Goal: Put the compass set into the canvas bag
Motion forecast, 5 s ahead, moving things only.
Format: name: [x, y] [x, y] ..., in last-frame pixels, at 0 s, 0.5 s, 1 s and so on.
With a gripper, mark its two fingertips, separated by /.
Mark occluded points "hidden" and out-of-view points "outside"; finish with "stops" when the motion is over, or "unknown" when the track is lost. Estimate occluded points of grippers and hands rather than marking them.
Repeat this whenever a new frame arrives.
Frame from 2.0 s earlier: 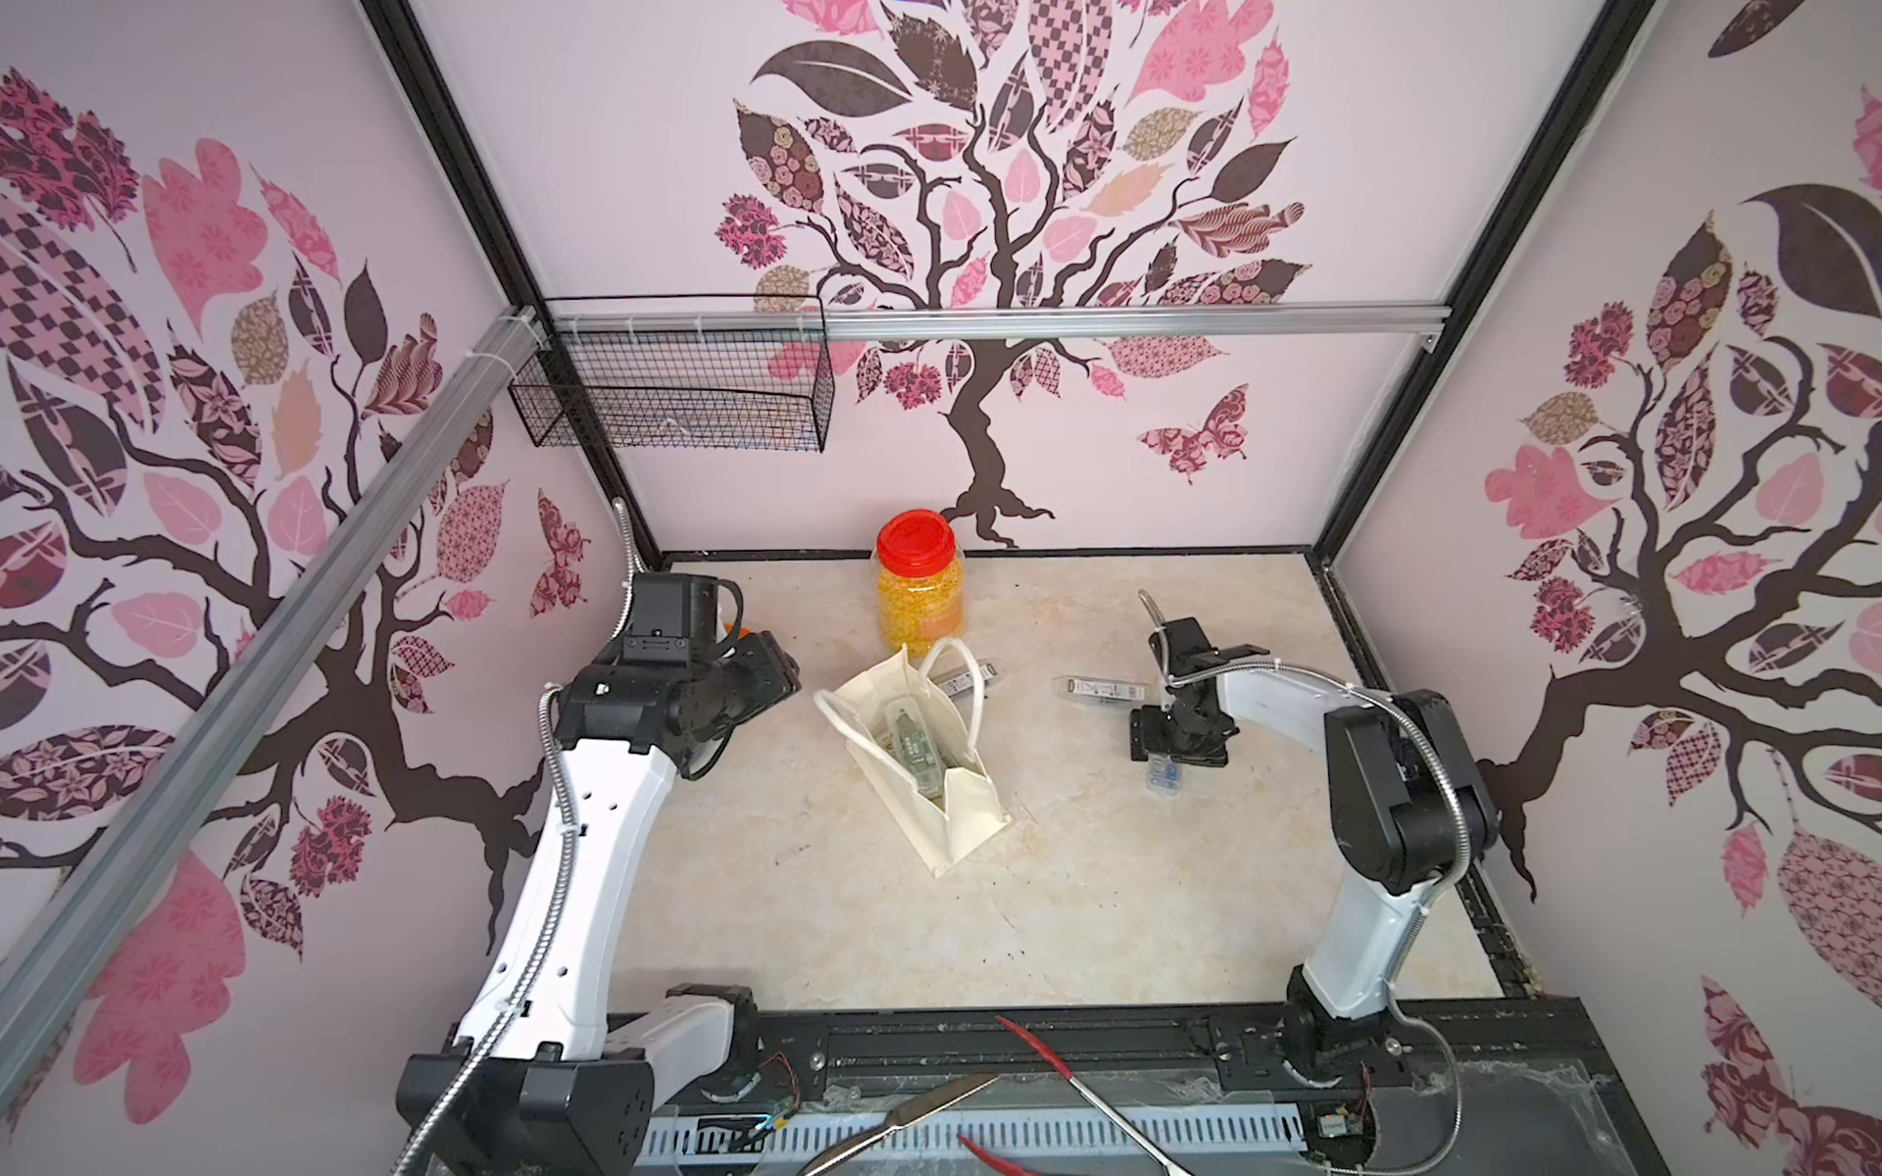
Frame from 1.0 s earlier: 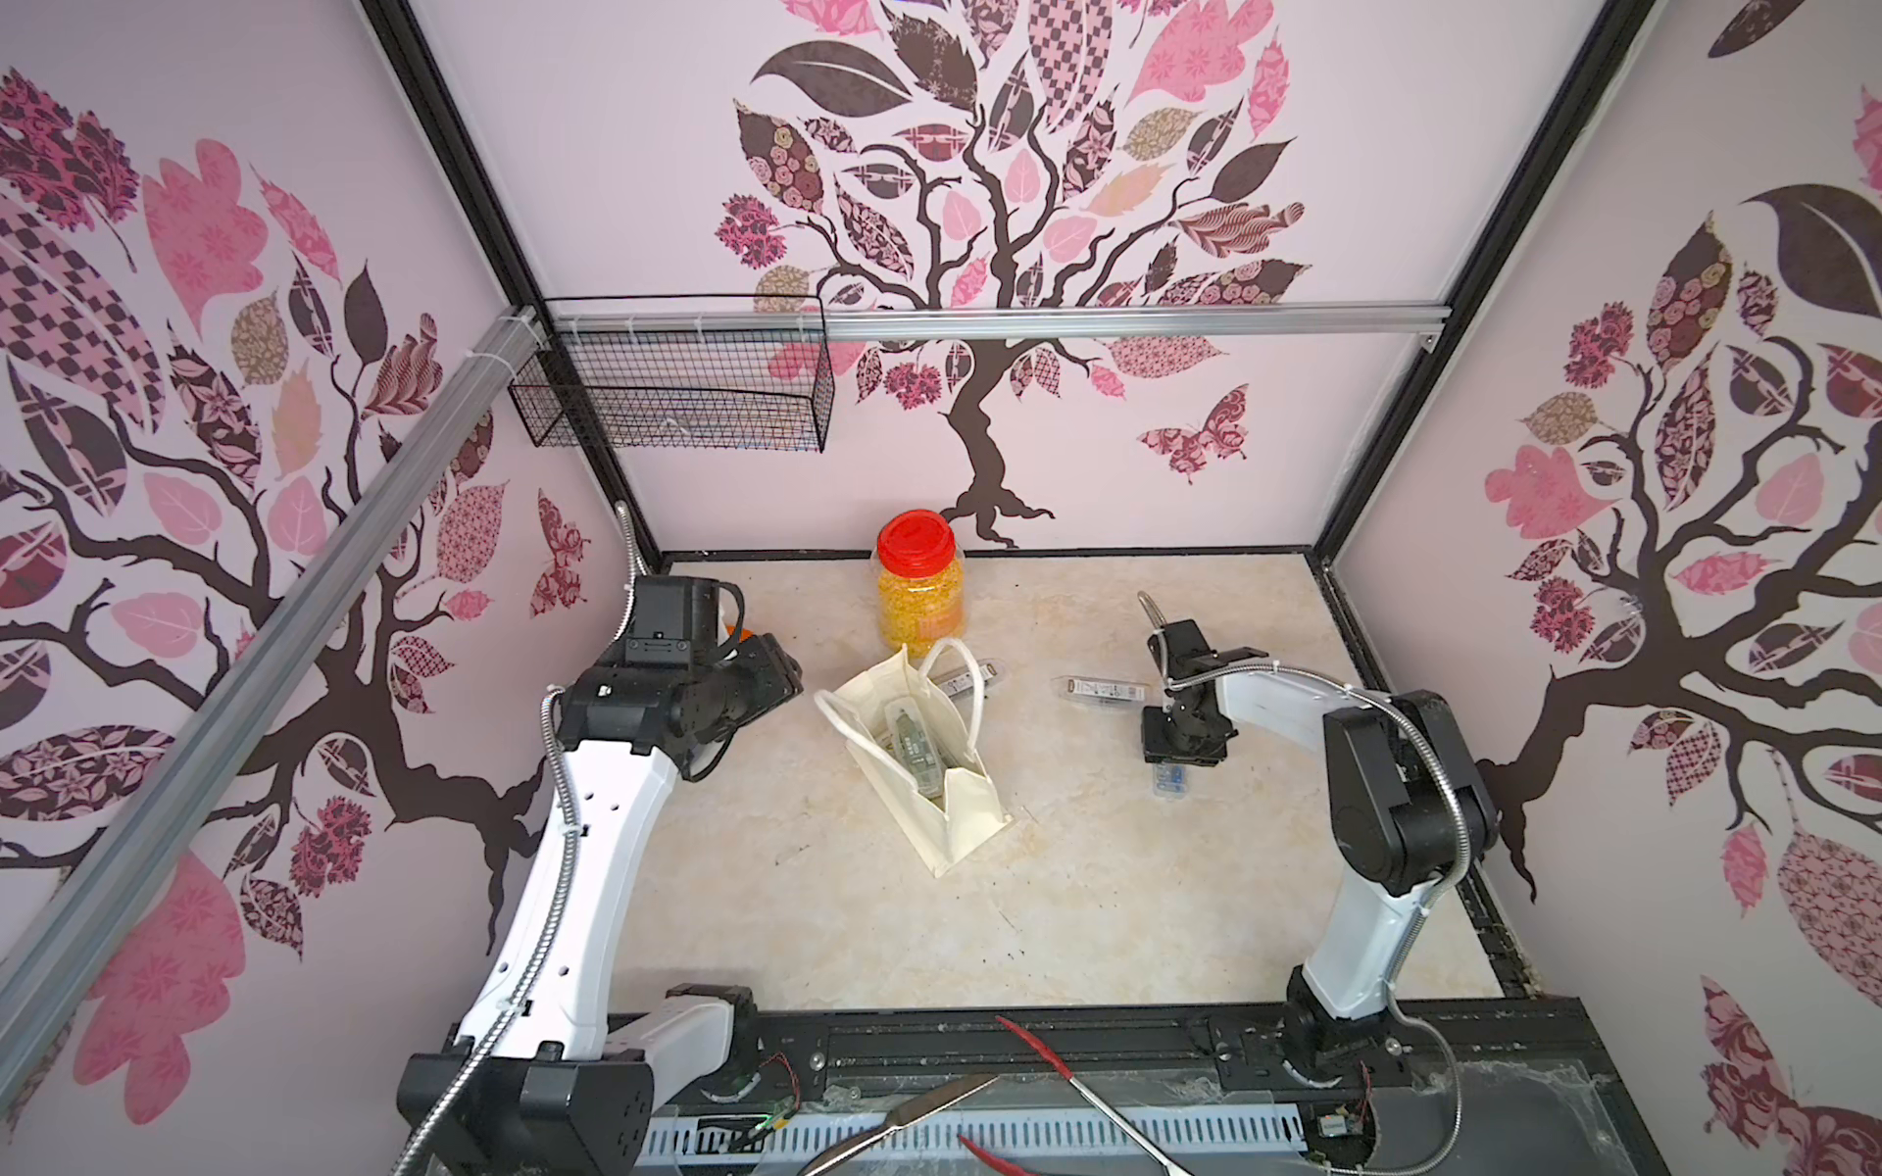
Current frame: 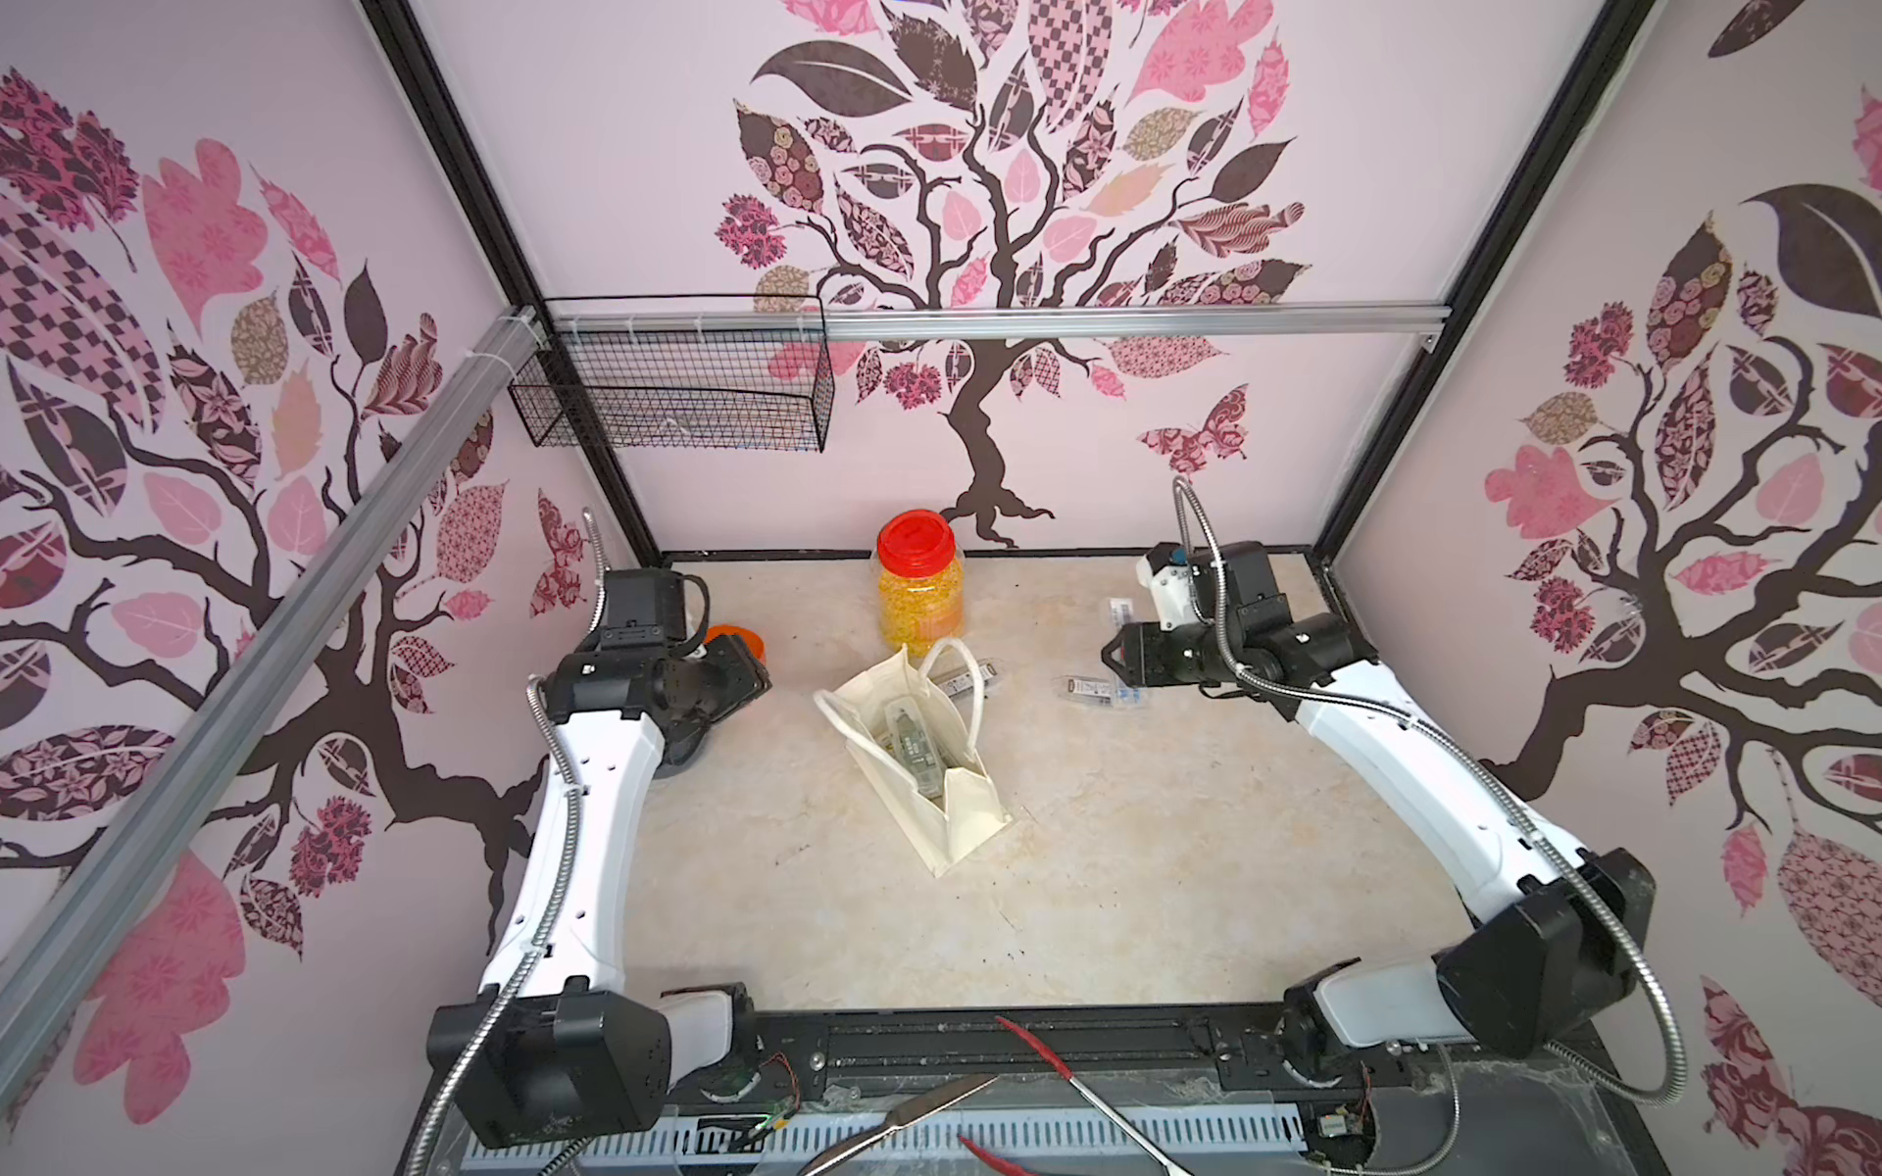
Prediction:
clear compass case with blue label: [1123, 650] [1035, 626] [968, 689] [929, 719] [926, 735] stops
robot's left gripper: [722, 702]/[763, 673] [745, 738]/[779, 704] [759, 757]/[791, 723] [762, 765]/[794, 732] stops
robot's right gripper: [1104, 656]/[1134, 655] [1015, 637]/[1043, 624] [916, 701]/[944, 683] [903, 720]/[932, 700] [910, 737]/[940, 719] [909, 737]/[939, 719] [914, 675]/[953, 650] [1073, 627]/[1132, 611] [1054, 676]/[1110, 651] [1057, 691]/[1110, 666] [1065, 709]/[1114, 688]

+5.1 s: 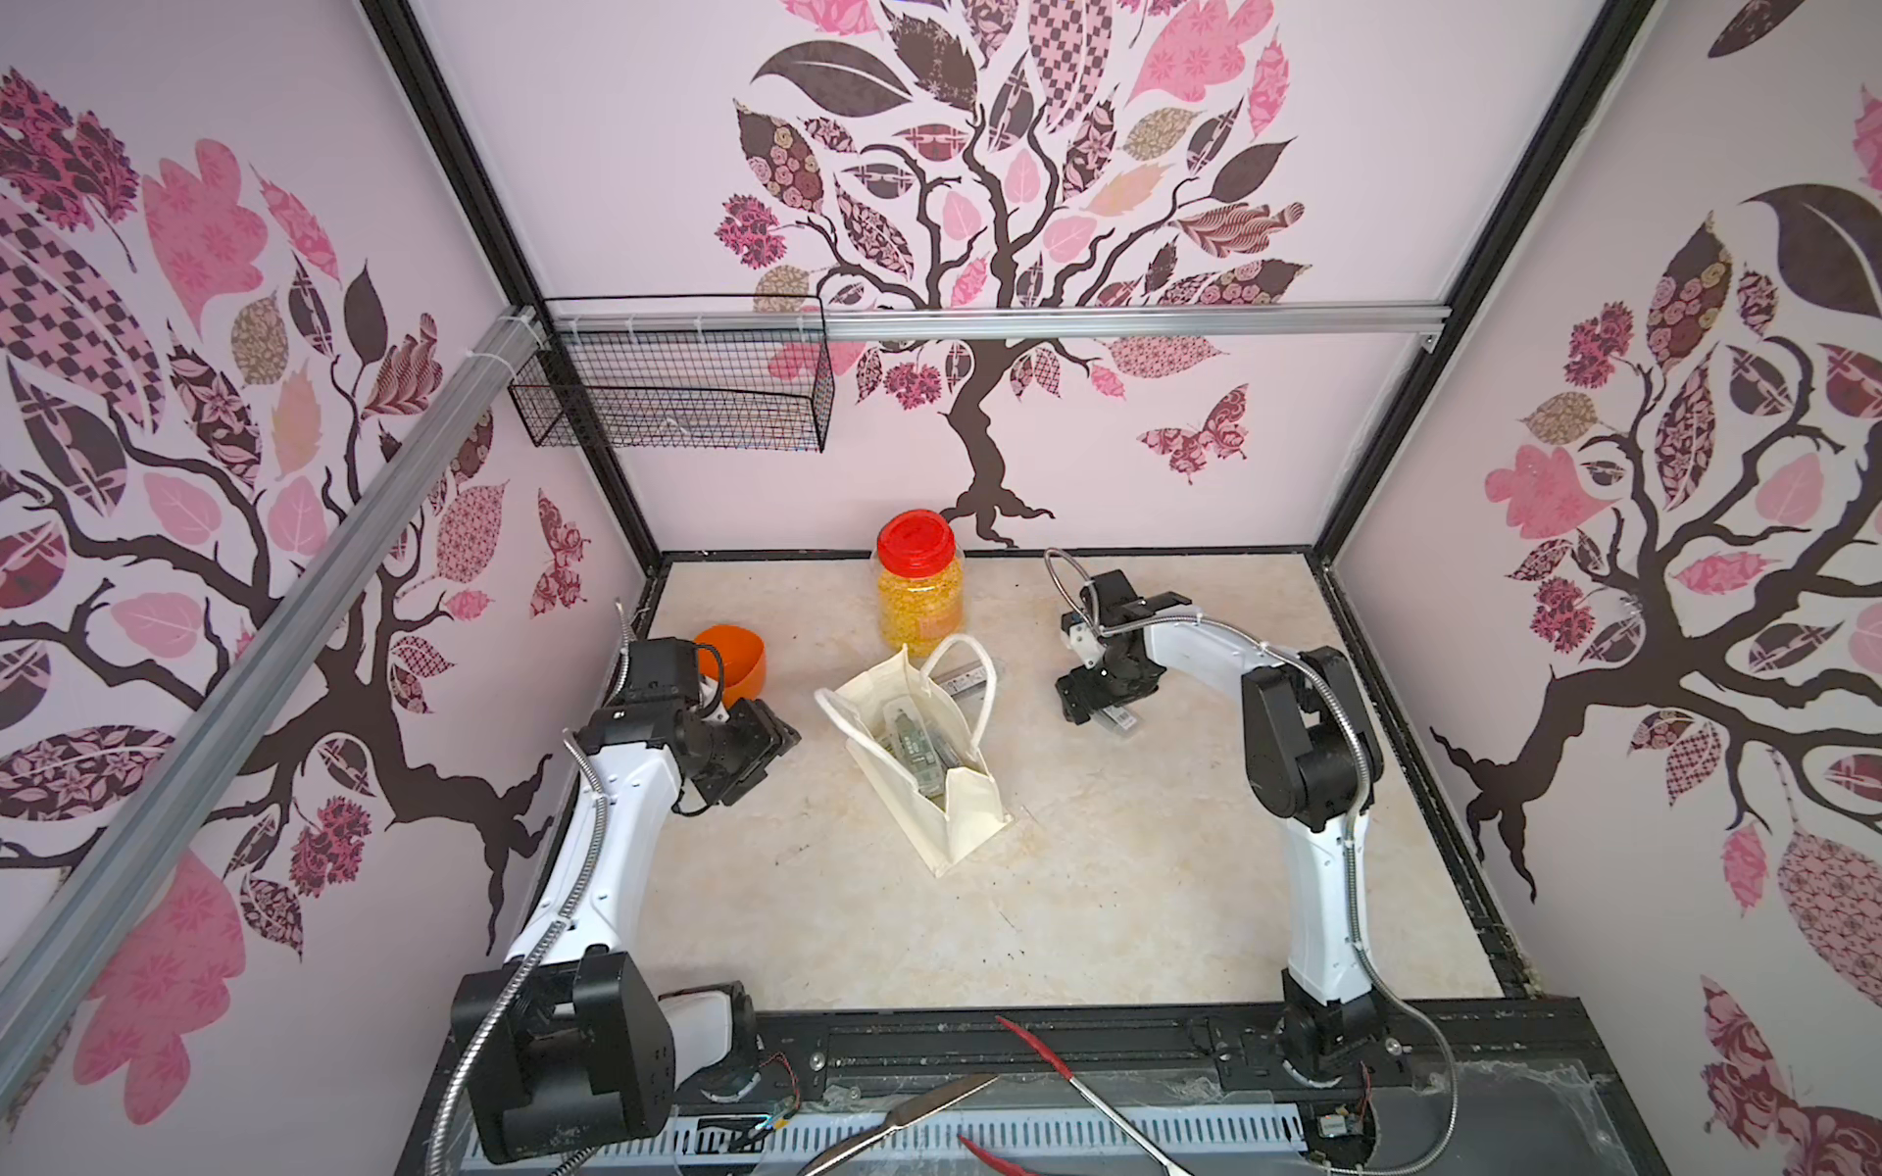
clear plastic compass case: [1109, 706] [1109, 709] [1112, 709] [1116, 695] [1106, 641] [1056, 589] [1001, 633] [958, 678] [923, 714] hidden hidden
robot's right gripper: [1068, 716]/[1116, 698] [1088, 722]/[1131, 711] [1090, 721]/[1119, 714] [1093, 728]/[1122, 721] [1094, 662]/[1125, 656] [1039, 604]/[1070, 591] [922, 700]/[951, 677] [901, 724]/[931, 704] [907, 742]/[936, 724] [929, 752]/[958, 732] [927, 759]/[959, 737]

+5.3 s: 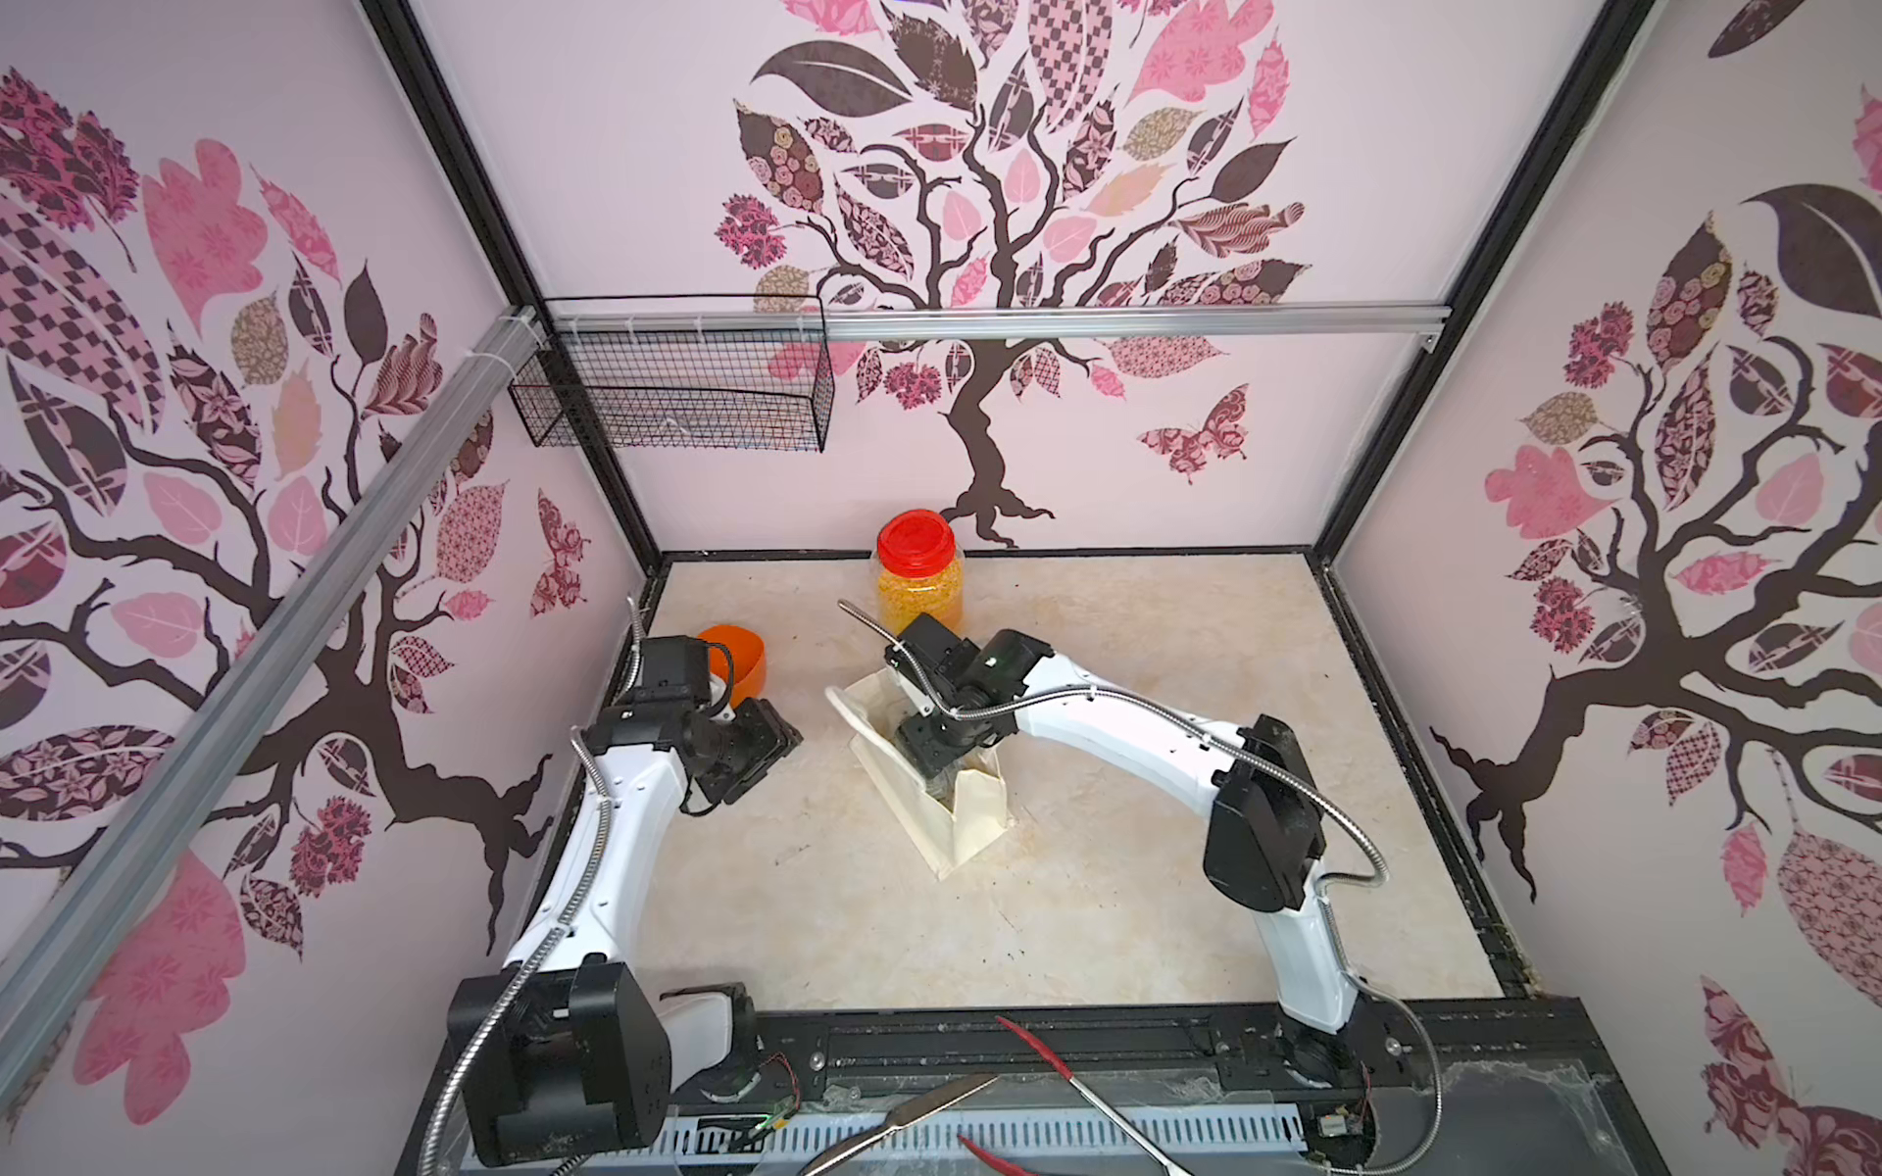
clear compass case with blue label: hidden hidden [923, 753] [923, 753] [874, 755] [854, 758] stops
clear plastic compass case: hidden hidden [929, 738] [929, 738] [882, 743] [866, 746] stops
clear plastic compass case: hidden hidden [962, 682] [962, 682] [962, 682] [962, 682] [963, 688] [969, 700] [990, 724] [1002, 736] [1021, 734]
cream canvas bag: [926, 759] [926, 759] [926, 759] [926, 759] [879, 759] [863, 761] stops
robot's left gripper: [766, 769]/[799, 738] [730, 711]/[770, 681] [783, 709]/[822, 681] [845, 710]/[862, 700] [785, 693]/[788, 691] [764, 698]/[785, 683] stops
robot's right gripper: [916, 756]/[956, 729] [905, 664]/[956, 631] [1025, 596]/[1083, 579] [1043, 638]/[1100, 628] [1005, 667]/[1058, 659] [962, 662]/[1016, 654] [954, 656]/[1006, 654] [958, 675]/[1011, 671] [980, 709]/[1036, 694] [982, 727]/[1035, 722] [996, 736]/[1034, 725]

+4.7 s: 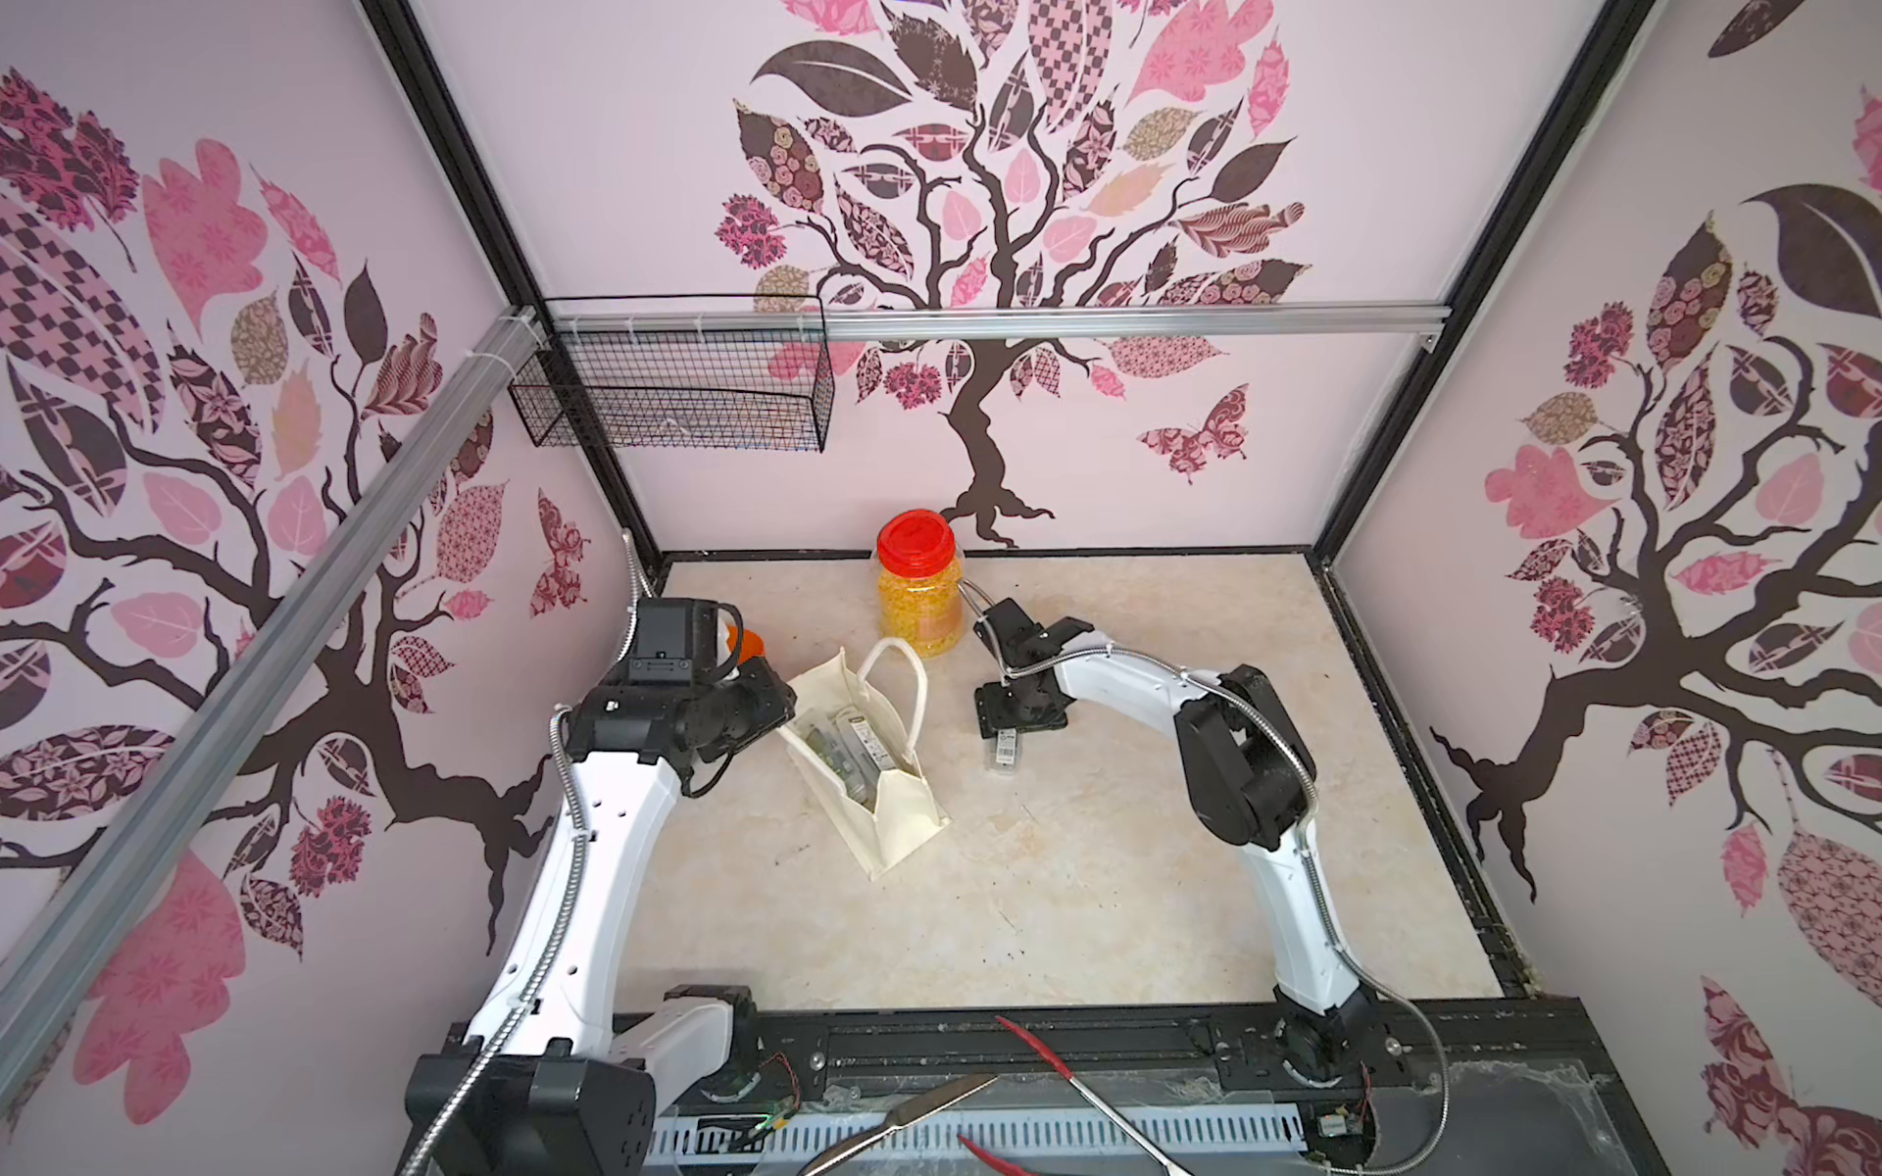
clear plastic compass case: [1006, 738] [1026, 732] [1026, 729] [1023, 698] [1007, 608] [934, 577] [855, 658] [850, 721] [855, 738] stops
robot's left gripper: [767, 711]/[793, 695] [769, 712]/[794, 696] [762, 713]/[788, 696] [720, 721]/[766, 695] [689, 722]/[730, 687] [679, 742]/[710, 699] [688, 749]/[718, 707] [691, 753]/[720, 712] [695, 757]/[723, 716] [685, 763]/[715, 722] [669, 784]/[704, 745]
robot's right gripper: [984, 730]/[1031, 724] [1000, 740]/[1040, 724] [1002, 739]/[1030, 727] [996, 714]/[1025, 703] [991, 604]/[1024, 596] [922, 585]/[956, 571] [821, 700]/[852, 679] [830, 738]/[860, 717] [834, 761]/[868, 737] [820, 725]/[871, 688] [1046, 555]/[1115, 543]

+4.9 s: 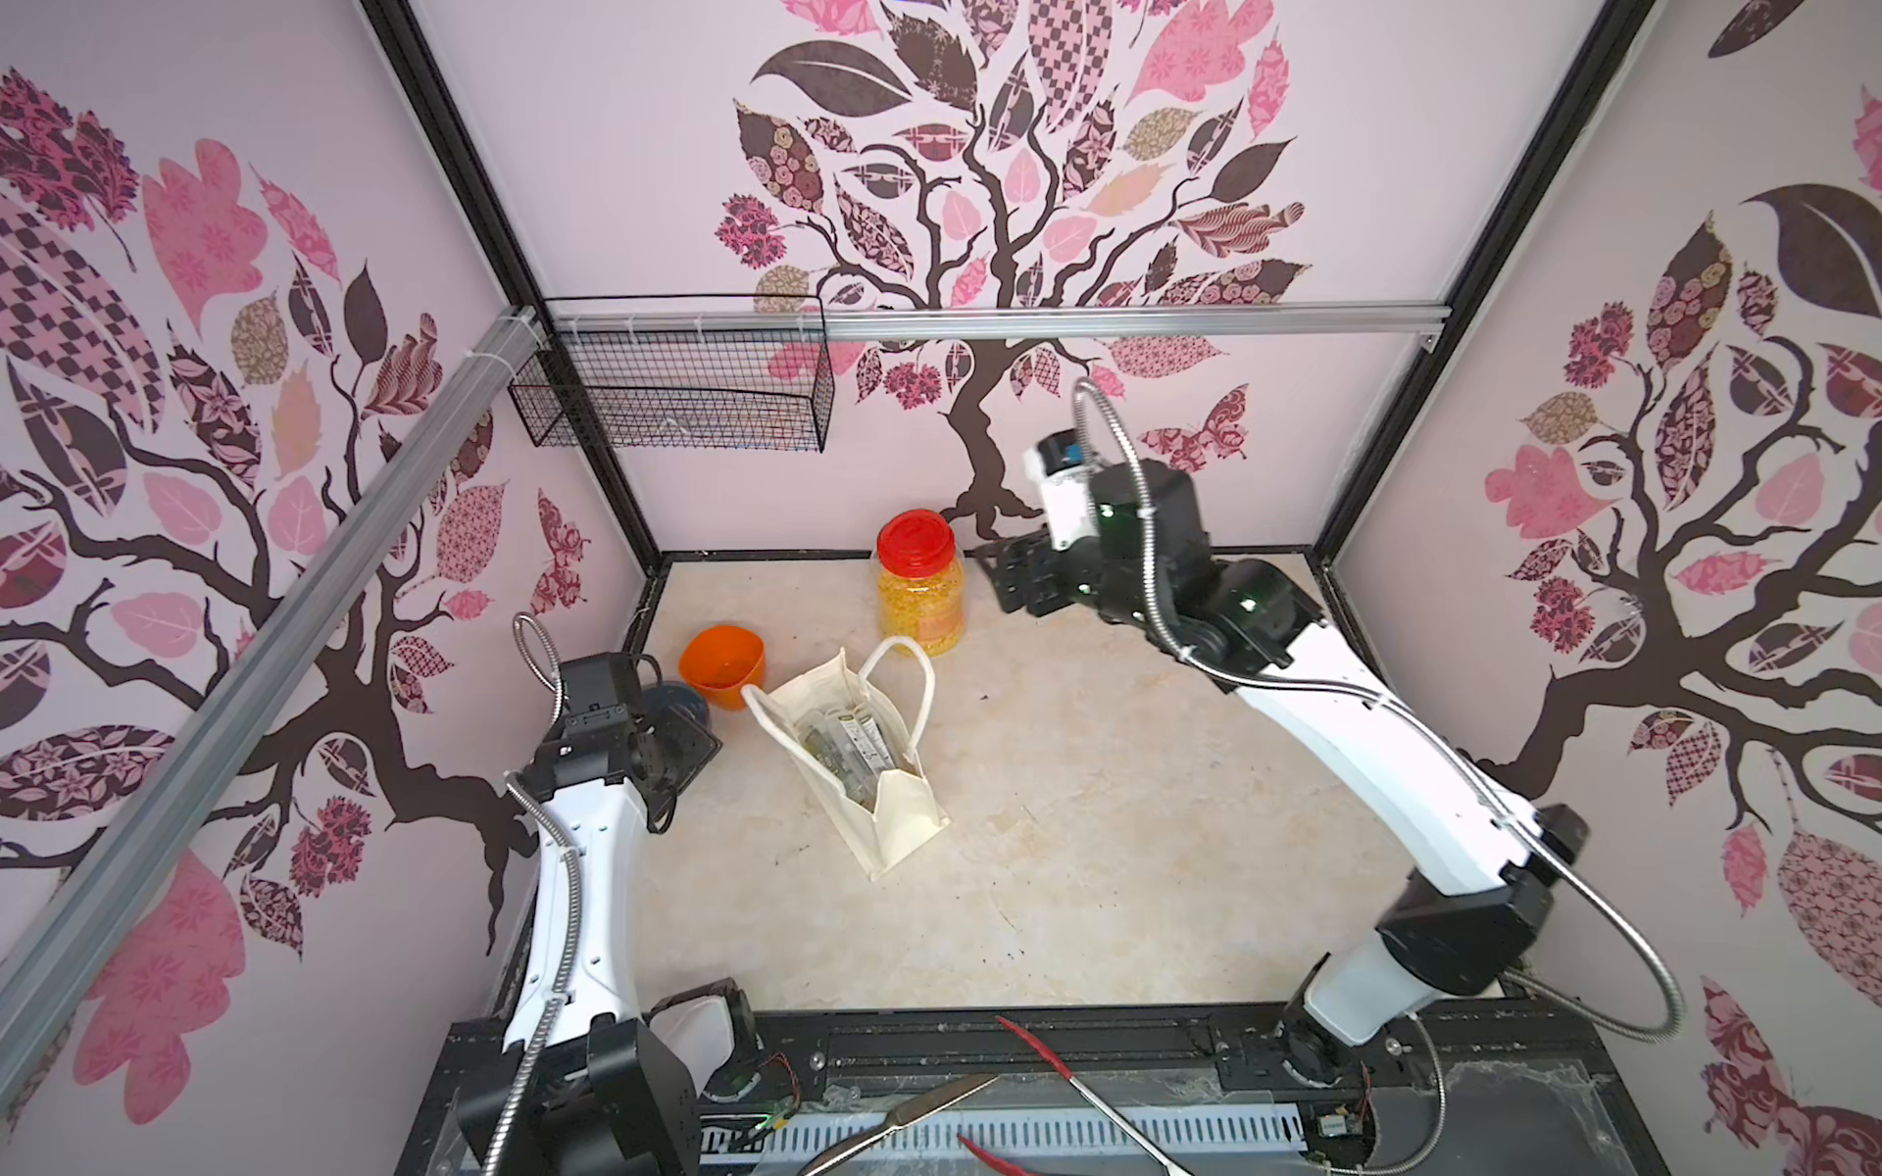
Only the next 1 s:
robot's left gripper: [671, 780]/[705, 741] [666, 768]/[706, 737] [699, 707]/[745, 691]
robot's right gripper: [971, 557]/[1033, 535] [1160, 692]/[1234, 699] [1213, 715]/[1286, 730]

